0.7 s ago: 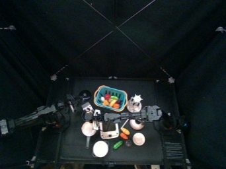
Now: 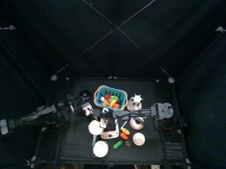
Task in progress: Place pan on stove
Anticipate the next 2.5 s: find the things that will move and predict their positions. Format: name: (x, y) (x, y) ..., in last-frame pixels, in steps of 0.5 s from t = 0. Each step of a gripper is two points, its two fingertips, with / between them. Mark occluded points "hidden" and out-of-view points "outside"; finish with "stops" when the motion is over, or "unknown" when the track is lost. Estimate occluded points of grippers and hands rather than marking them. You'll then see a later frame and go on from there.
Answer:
white pan with gray handle: (95, 129) (101, 127) (105, 125) (107, 125) stops
robot's right gripper: (95, 121)/(95, 119) (103, 119)/(104, 117) (106, 118)/(107, 117) (109, 117)/(110, 115) stops

